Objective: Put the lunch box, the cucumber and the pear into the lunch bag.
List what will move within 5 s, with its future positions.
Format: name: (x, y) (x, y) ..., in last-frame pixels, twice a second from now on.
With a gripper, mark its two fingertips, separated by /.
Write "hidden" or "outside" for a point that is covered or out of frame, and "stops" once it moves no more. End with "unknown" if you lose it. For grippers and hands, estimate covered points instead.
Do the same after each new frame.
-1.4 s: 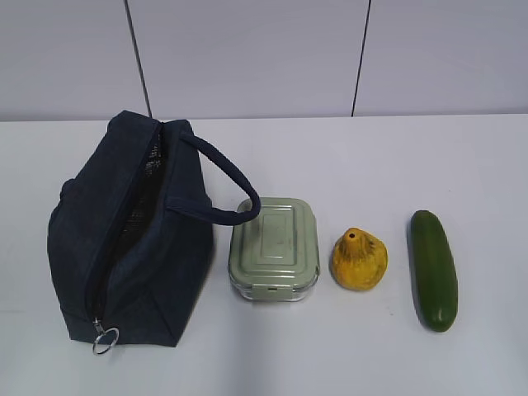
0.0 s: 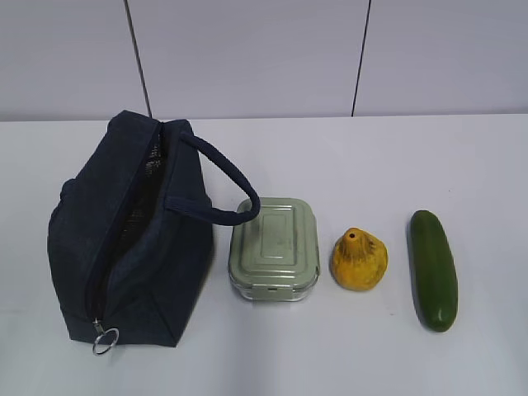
green cucumber: (434, 271) (434, 271) (434, 271) (434, 271) (434, 271) (434, 271) (415, 244) (366, 179) (318, 114) (226, 84) (145, 98)
robot's left gripper: outside outside outside/(16, 187) (20, 185)/(44, 189) (41, 212)/(64, 216) (76, 227)/(80, 227) (78, 224)/(79, 224) (79, 223)/(79, 223) stops
robot's right gripper: outside outside (460, 176)/(506, 177) (420, 183)/(469, 185) (414, 180)/(461, 182) (408, 194)/(453, 195) (402, 221)/(446, 223) (415, 237)/(443, 237) (346, 82)/(370, 90) outside (128, 34)/(156, 34)

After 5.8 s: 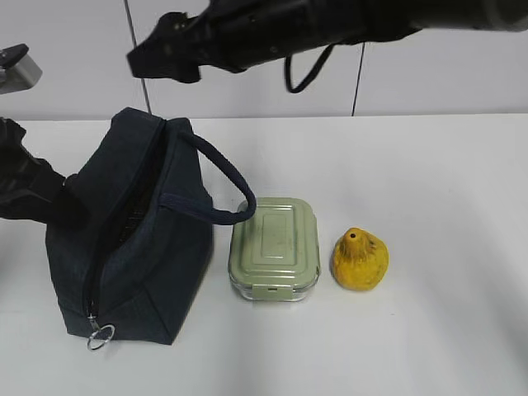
yellow pear: (360, 261) (360, 261) (360, 261) (312, 196) (263, 131) (148, 100) (143, 163) hidden hidden hidden hidden
robot's right gripper: (147, 63)/(187, 56) (327, 164)/(361, 152) (334, 218)/(369, 206) (345, 250)/(367, 241) (327, 168)/(340, 164) (154, 59)/(169, 58) (161, 157)/(173, 152) (154, 159)/(189, 145) (264, 133)/(296, 126) (307, 212)/(338, 216) (313, 218)/(336, 235)

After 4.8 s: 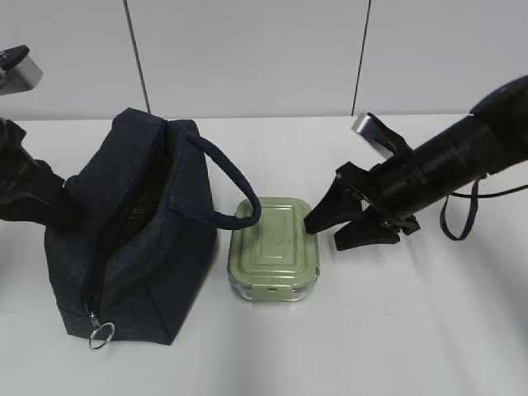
navy lunch bag: (131, 232) (131, 232) (131, 232) (131, 232) (131, 232) (131, 232) (131, 232) (131, 232) (131, 232) (132, 232) (146, 231)
green-lidded lunch box: (274, 248) (274, 248) (274, 248) (274, 248) (273, 248) (270, 248) (269, 251) (318, 189) (269, 103) (132, 90) (192, 189)
robot's right gripper: (308, 225)/(332, 239) (305, 212)/(325, 232) (302, 230)/(319, 251) (292, 227)/(311, 248) (293, 232)/(314, 252) (284, 239)/(307, 258) (285, 243)/(300, 255) (344, 193)/(358, 205) (283, 92)/(300, 110) (157, 81)/(185, 99) (207, 176)/(235, 181)

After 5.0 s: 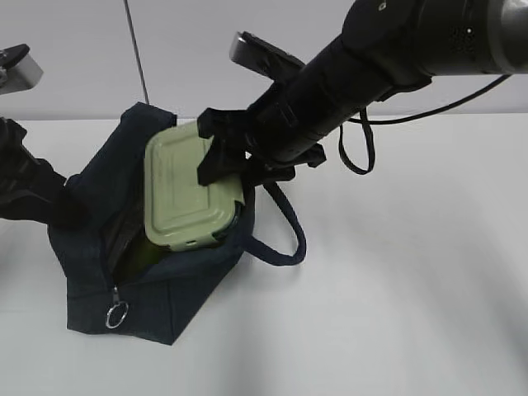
navy lunch bag: (147, 231) (141, 231) (136, 230) (136, 230) (136, 230) (164, 224) (232, 221) stops
green cucumber: (148, 247) hidden hidden (169, 224) (169, 224) (198, 222) (269, 227) stops
yellow pear: hidden hidden (179, 236) (180, 236) (181, 236) (200, 239) (270, 246) (274, 247) hidden hidden hidden
green-lidded lunch box: (194, 187) (168, 209) (144, 221) (142, 215) (142, 215) (166, 211) (232, 212) stops
robot's left gripper: (81, 221)/(82, 221) (82, 219)/(82, 219) (82, 219)/(82, 219) (82, 218)/(82, 218) (82, 218)/(82, 218) (101, 199)/(101, 199) (177, 195)/(178, 195) (153, 143)/(178, 148) (79, 146)/(110, 158) (47, 146)/(79, 160) (49, 150)/(79, 163)
robot's right gripper: (205, 174)/(232, 179) (163, 200)/(193, 204) (141, 176)/(180, 172) (182, 149)/(219, 141) (201, 177)/(216, 173) (247, 164)/(248, 164) (307, 182)/(313, 180) (273, 132)/(317, 118) (259, 202)/(304, 168) (210, 349)/(246, 305) (180, 366)/(215, 332)

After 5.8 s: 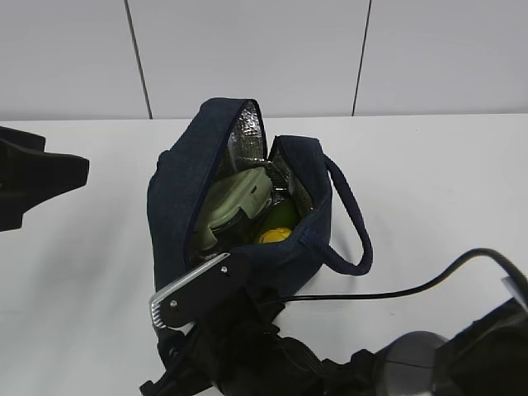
robot's left gripper: (52, 156)/(81, 169) (52, 156)/(81, 170) (66, 186)/(90, 202) (119, 188)/(131, 195) (139, 205)/(149, 208) (152, 212)/(161, 218) (152, 215)/(161, 223) (150, 220)/(160, 229) (147, 227)/(156, 239) (162, 252)/(170, 266) (173, 252)/(175, 255)
robot's right gripper: (161, 330)/(197, 304) (193, 316)/(207, 306) (195, 305)/(195, 305) (191, 315)/(191, 315) (191, 320)/(191, 320) (188, 310)/(188, 310) (192, 264)/(192, 264) (168, 238)/(168, 238) (181, 217)/(181, 217) (179, 223)/(179, 223) (179, 225)/(179, 225)

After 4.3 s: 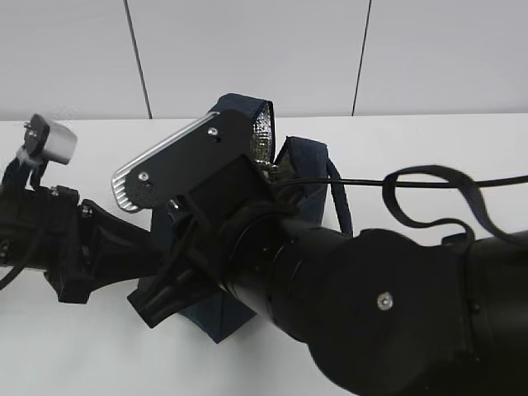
navy lunch bag: (238, 219) (239, 220) (240, 220) (236, 222) (240, 217) (235, 216) (227, 221) (224, 223) (228, 228) (229, 230) (231, 231)
robot's left gripper: (155, 246)/(163, 260) (169, 247)/(178, 261) (174, 253)/(174, 253) (171, 259)/(171, 259) (172, 257)/(172, 257) (165, 257)/(165, 257) (164, 247)/(172, 255) (162, 208)/(174, 218) (177, 201)/(179, 203) (181, 210)/(181, 210) (182, 214)/(182, 214)
robot's right gripper: (180, 220)/(180, 220) (179, 224)/(179, 224) (183, 215)/(183, 215) (200, 161)/(200, 161) (243, 106)/(243, 106) (226, 103)/(226, 103) (216, 139)/(216, 139) (205, 138)/(205, 138) (201, 140)/(201, 140) (222, 120)/(222, 120) (234, 117)/(234, 117)

